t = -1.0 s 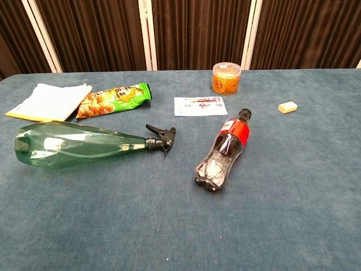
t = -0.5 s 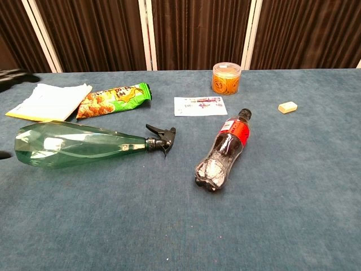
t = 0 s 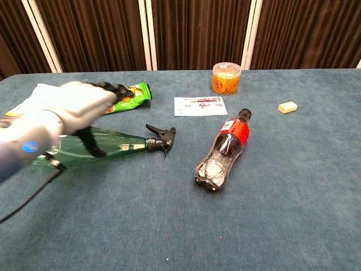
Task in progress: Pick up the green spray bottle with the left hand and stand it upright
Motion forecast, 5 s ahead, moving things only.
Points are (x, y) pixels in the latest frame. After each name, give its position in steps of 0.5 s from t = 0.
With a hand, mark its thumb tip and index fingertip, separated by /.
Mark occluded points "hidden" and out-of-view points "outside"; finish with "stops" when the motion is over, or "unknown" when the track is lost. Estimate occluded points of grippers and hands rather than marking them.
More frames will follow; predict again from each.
green spray bottle: (86, 144) (85, 143) (104, 133) (118, 109) (112, 87) (106, 88) (117, 87) (131, 90) (142, 93) (160, 93) (152, 93)
left robot hand: (104, 155)/(133, 94) (99, 161)/(125, 112) (120, 148)/(134, 109) (133, 119)/(132, 85) (124, 83)/(99, 41) (112, 82)/(74, 49) (123, 80)/(86, 41) (136, 84)/(107, 38) (149, 91)/(129, 41) (162, 94)/(150, 41) (161, 95)/(147, 41)

